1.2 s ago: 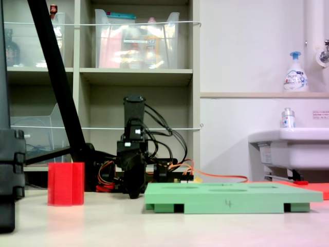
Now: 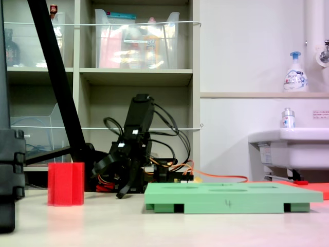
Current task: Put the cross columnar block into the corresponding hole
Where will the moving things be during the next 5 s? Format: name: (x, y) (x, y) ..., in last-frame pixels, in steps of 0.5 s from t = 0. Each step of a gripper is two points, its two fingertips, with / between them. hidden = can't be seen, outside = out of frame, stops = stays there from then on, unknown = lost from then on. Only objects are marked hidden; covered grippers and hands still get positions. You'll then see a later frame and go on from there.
red cross-shaped block: (66, 184) (66, 184) (66, 184) (66, 184) (66, 184) (69, 182) (87, 167) (159, 149) (199, 155) (220, 166) (219, 172)
black robot gripper: (95, 173)/(120, 197) (83, 154)/(114, 164) (71, 132)/(109, 142) (45, 144)/(104, 166) (39, 161)/(96, 184) (44, 170)/(93, 185) (68, 156)/(110, 163) (142, 139)/(181, 142) (183, 147)/(220, 149) (203, 158)/(240, 161) (202, 162)/(240, 168)

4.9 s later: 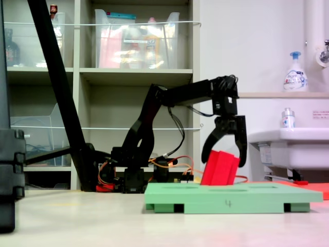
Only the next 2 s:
red cross-shaped block: (220, 170) (215, 180) stops
black robot gripper: (204, 162)/(241, 166) (195, 161)/(240, 174) (184, 123)/(238, 139) (129, 34)/(137, 32) (124, 193)/(127, 198)

